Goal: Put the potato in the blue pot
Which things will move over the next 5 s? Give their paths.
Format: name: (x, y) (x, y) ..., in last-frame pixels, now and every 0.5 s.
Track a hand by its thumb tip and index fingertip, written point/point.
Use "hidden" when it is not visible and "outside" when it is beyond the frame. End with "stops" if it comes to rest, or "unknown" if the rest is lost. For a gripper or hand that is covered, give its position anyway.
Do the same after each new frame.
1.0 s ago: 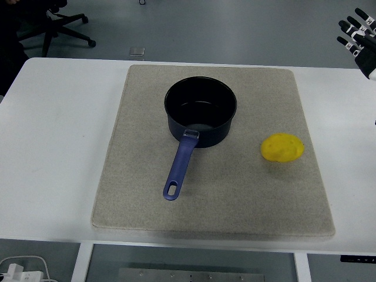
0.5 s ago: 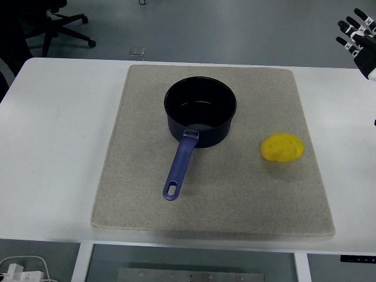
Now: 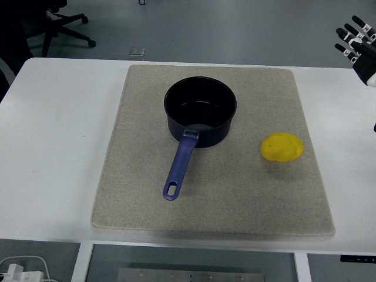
yellow potato: (282, 147) (282, 147) (282, 147) (282, 147) (282, 147) (282, 147) (282, 147) (282, 147) (283, 148) (284, 139) (293, 106)
black and white robot hand: (337, 30)/(353, 17) (333, 32)/(349, 16) (319, 63)/(331, 37) (309, 115)/(307, 74) (301, 154)/(284, 112) (293, 163)/(272, 124) (288, 164)/(265, 129) (287, 162)/(267, 132) (288, 163)/(269, 136) (288, 155)/(270, 128) (296, 123)/(277, 95)

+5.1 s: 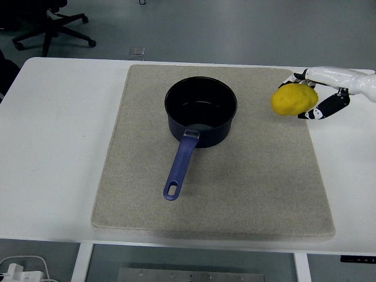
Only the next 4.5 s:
yellow potato: (294, 99) (283, 55) (210, 70) (189, 84) (196, 96) (200, 112) (199, 115) stops
black and white robot hand: (298, 116)/(278, 88) (286, 75)/(266, 41) (223, 85)/(197, 56) (202, 97)/(177, 69) (207, 108)/(184, 81) (210, 102)/(189, 66) (218, 77)/(206, 36) (240, 40)/(251, 8) (264, 46)/(282, 28) (277, 55)/(294, 41)

